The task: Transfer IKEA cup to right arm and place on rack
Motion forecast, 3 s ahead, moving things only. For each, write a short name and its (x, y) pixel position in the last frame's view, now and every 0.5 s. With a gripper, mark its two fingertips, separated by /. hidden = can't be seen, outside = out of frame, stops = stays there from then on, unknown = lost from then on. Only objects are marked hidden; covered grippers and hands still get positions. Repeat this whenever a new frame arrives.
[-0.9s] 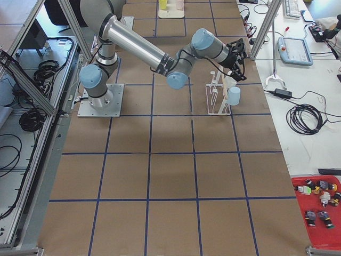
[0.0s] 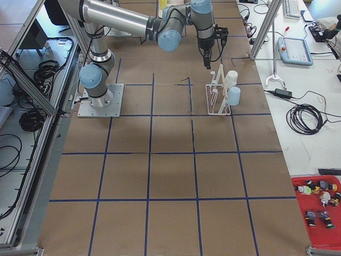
robot's right gripper: (208, 54)/(206, 67) (191, 43)/(190, 55) (190, 38)/(189, 49) (191, 32)/(191, 42) stops

